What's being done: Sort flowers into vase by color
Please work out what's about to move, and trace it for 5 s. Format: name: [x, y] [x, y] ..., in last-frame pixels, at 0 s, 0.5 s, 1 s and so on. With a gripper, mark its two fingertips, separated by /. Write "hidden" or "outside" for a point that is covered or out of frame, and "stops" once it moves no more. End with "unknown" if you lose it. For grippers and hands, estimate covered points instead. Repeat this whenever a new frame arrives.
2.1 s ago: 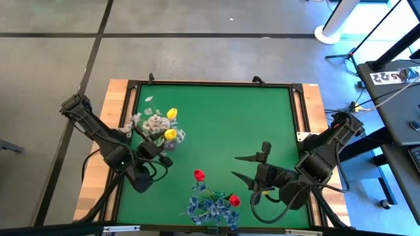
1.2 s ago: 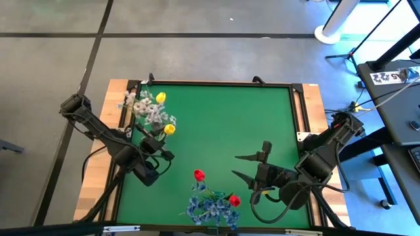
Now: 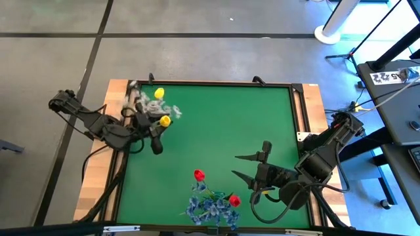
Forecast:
yellow tulip: [159, 124] [157, 116] [153, 112] [147, 121] [143, 137] [135, 163] [132, 173] [139, 140] [136, 129] stops
robot's left gripper: [170, 115]/[173, 121] [167, 111]/[168, 112] [159, 102]/[159, 102] [156, 114]/[156, 114] [153, 127]/[153, 128] [145, 165]/[145, 165] [146, 190]/[146, 190] [147, 135]/[147, 135] [148, 123]/[148, 124] stops

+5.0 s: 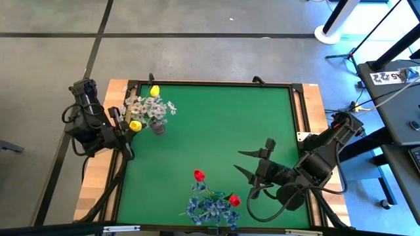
yellow tulip: [136, 129] [135, 125] [135, 123] [134, 121] [134, 119] [136, 115] [137, 110] [136, 105] [136, 109] [141, 126] [141, 130]
robot's left gripper: [146, 125]/[146, 125] [146, 120]/[146, 120] [149, 113]/[149, 113] [142, 119]/[142, 119] [143, 116]/[143, 116] [146, 111]/[146, 111] [148, 105]/[148, 105] [146, 101]/[146, 101] [145, 103]/[145, 103] [151, 125]/[151, 125] [148, 128]/[148, 128]
robot's right gripper: [234, 165]/[239, 153] [230, 161]/[235, 148] [230, 161]/[234, 149] [230, 161]/[234, 149] [230, 161]/[234, 149] [230, 161]/[234, 149] [230, 161]/[234, 149] [229, 164]/[233, 152] [227, 168]/[230, 156] [226, 165]/[229, 153] [225, 164]/[229, 152]

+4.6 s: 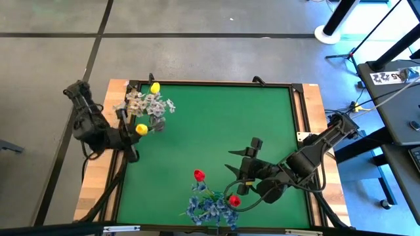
yellow tulip: [142, 130] [141, 130] [144, 125] [148, 121] [151, 119] [148, 118] [136, 140] [159, 156] [165, 153] [168, 157] [171, 161]
robot's left gripper: [152, 129]/[152, 129] [148, 128]/[148, 128] [154, 122]/[154, 122] [159, 118]/[159, 118] [161, 117]/[161, 117] [158, 115]/[158, 115] [145, 143]/[145, 143] [164, 158]/[164, 158] [171, 155]/[171, 157] [174, 166]/[171, 175] [191, 158]/[190, 167]
robot's right gripper: [226, 165]/[229, 153] [225, 163]/[229, 151] [225, 163]/[229, 152] [224, 164]/[228, 153] [224, 164]/[228, 153] [224, 164]/[228, 153] [212, 156]/[217, 144] [176, 163]/[178, 151] [174, 161]/[174, 157] [179, 165]/[180, 165] [178, 163]/[178, 162]

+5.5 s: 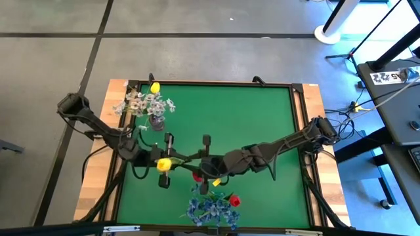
yellow tulip: [171, 163] [152, 141] [165, 132] [159, 128] [160, 125] [151, 109] [135, 92] [132, 90] [129, 88] [132, 94] [137, 100]
yellow tulip: [156, 100] [156, 100] [156, 100] [155, 99] [151, 93] [151, 92] [151, 92] [151, 92] [153, 91] [158, 86] [164, 83]
pale pink blossom sprig: [147, 106] [147, 106] [147, 106] [146, 105] [143, 99] [143, 98] [144, 96] [145, 96] [148, 95] [155, 90] [162, 87]
small pink glass vase: [157, 123] [157, 123] [157, 123] [156, 121] [153, 116] [153, 116] [153, 116] [153, 116] [154, 115] [161, 112] [166, 109]
robot's left gripper: [191, 159]/[191, 160] [164, 136]/[165, 136] [166, 126]/[166, 127] [158, 122]/[158, 122] [155, 116]/[155, 117] [151, 109]/[151, 110] [141, 97]/[141, 97] [138, 95]/[138, 95] [139, 97]/[139, 97] [143, 101]/[143, 101] [150, 104]/[150, 104]
robot's right gripper: [180, 166]/[180, 161] [194, 183]/[197, 169] [201, 186]/[204, 173] [201, 183]/[205, 170] [201, 183]/[205, 170] [202, 183]/[205, 170] [202, 183]/[206, 171] [202, 183]/[206, 171] [202, 183]/[206, 171] [202, 183]/[206, 171] [200, 180]/[204, 167]

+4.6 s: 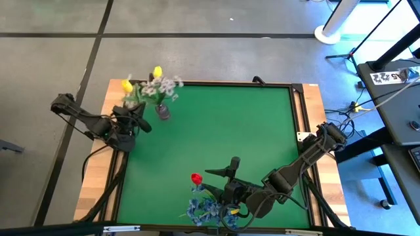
yellow tulip: [133, 95] [138, 101] [147, 88] [158, 88] [160, 88] [165, 87] [168, 92] [170, 92] [172, 87] [173, 89] [174, 91]
yellow tulip: [159, 85] [165, 83] [167, 79] [174, 76] [179, 82] [182, 78] [190, 88] [200, 93] [197, 79] stops
pale pink blossom sprig: [157, 88] [163, 87] [165, 82] [174, 81] [177, 88] [178, 84] [186, 93] [193, 98] [189, 84] stops
small pink glass vase: [163, 111] [167, 109] [169, 105] [175, 99] [178, 103] [180, 104] [185, 108] [189, 107] stops
robot's left gripper: [145, 102]/[145, 102] [151, 104]/[151, 104] [156, 93]/[156, 93] [167, 93]/[168, 93] [165, 91]/[166, 91] [173, 92]/[173, 92] [179, 103]/[179, 103] [178, 98]/[178, 98] [180, 92]/[180, 92] [182, 95]/[182, 95] [184, 99]/[184, 99]
robot's right gripper: [202, 183]/[206, 171] [199, 179]/[203, 167] [199, 180]/[202, 167] [204, 165]/[210, 153] [212, 151]/[219, 139] [219, 113]/[224, 102] [223, 107]/[226, 98] [209, 120]/[211, 111] [194, 116]/[197, 104] [188, 103]/[196, 94] [186, 100]/[195, 92]

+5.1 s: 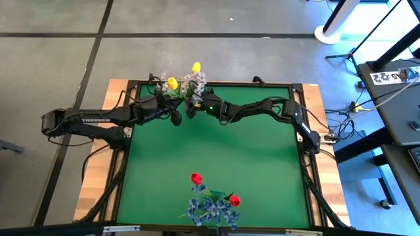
yellow tulip: [175, 92] [176, 93] [176, 97] [174, 107] [173, 110] [173, 109] [174, 111] stops
yellow tulip: [194, 79] [189, 88] [186, 93] stops
pale pink blossom sprig: [188, 85] [184, 92] [182, 97] [180, 99] [180, 100] [180, 100] [180, 100] stops
small pink glass vase: [190, 105] [187, 114] [186, 120] stops
robot's left gripper: [184, 99]/[184, 99] [183, 98]/[183, 98] [182, 109]/[182, 109] [181, 115]/[182, 116] [177, 107]/[180, 114] [179, 111]/[179, 111] [177, 108]/[178, 111] [166, 114]/[168, 122] [160, 127]/[161, 134] [172, 132]/[172, 139] [174, 136]/[172, 143]
robot's right gripper: [186, 99]/[193, 92] [182, 104]/[185, 100] [179, 116]/[181, 112] [180, 118]/[182, 113] [180, 118]/[183, 113] [181, 118]/[183, 113] [183, 120]/[186, 112] [184, 120]/[188, 108] [198, 117]/[201, 106] [241, 136]/[244, 126] [258, 136]/[259, 129]

